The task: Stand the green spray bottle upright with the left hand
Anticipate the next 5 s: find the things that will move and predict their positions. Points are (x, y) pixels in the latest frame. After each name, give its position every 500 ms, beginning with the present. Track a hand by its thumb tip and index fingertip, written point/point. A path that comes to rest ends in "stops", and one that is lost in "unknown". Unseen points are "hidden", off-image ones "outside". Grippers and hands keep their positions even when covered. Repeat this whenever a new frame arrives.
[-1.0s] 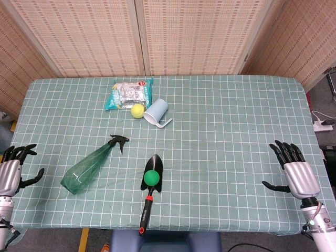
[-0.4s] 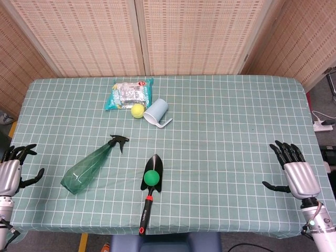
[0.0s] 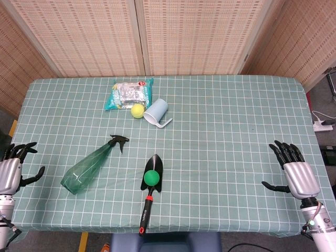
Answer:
left robot hand: (44, 167)/(37, 143) (62, 144)/(58, 123) (89, 139)/(78, 115) (100, 148)/(86, 126) (103, 152)/(91, 132) (104, 155)/(94, 138) (104, 158)/(95, 143) (106, 155)/(97, 142) (108, 153)/(101, 143) (107, 152)/(102, 143) (105, 151)/(101, 141)

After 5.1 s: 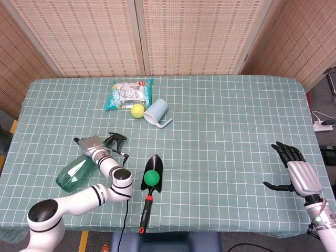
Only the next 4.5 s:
green spray bottle: (86, 163) (80, 142) (82, 123) (96, 121) (104, 122) (105, 128) stops
left robot hand: (105, 150)/(100, 140) (94, 133)/(87, 120) (89, 119)/(77, 106) (98, 115)/(83, 102) (102, 118)/(86, 106) (104, 126)/(90, 111) (106, 127)/(93, 107) (100, 131)/(81, 104) (74, 148)/(57, 122) (48, 171)/(47, 151)

